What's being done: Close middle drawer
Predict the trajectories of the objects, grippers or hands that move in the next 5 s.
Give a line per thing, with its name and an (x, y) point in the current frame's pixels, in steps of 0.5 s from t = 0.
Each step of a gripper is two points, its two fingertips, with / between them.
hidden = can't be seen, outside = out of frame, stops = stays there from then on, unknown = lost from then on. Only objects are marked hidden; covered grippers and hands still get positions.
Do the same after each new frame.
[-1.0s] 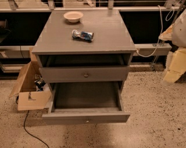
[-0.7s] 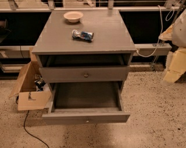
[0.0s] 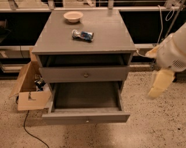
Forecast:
gray wooden drawer with knob: (87, 103) (87, 103) (87, 103) (87, 103) (87, 103) (87, 103) (87, 103) (87, 102) (87, 102) (87, 100) (87, 98)
robot gripper: (149, 97)/(146, 55) (126, 116)/(128, 79) (118, 122)/(124, 90) (116, 127)/(124, 100) (113, 132)/(120, 109) (109, 136)/(116, 119) (107, 133)/(112, 121) (108, 125)/(112, 116) (108, 122)/(112, 114) (108, 118)/(112, 112) (108, 114)/(111, 110)

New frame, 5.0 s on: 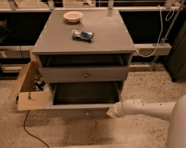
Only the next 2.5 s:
gray wooden drawer with knob: (87, 98) (87, 95) (87, 93) (87, 90) (87, 88) (87, 87)
robot gripper: (108, 114)/(111, 110) (107, 109)/(110, 106) (106, 105)/(109, 102) (105, 101)/(108, 98) (105, 96)/(108, 94) (105, 96)/(108, 93)

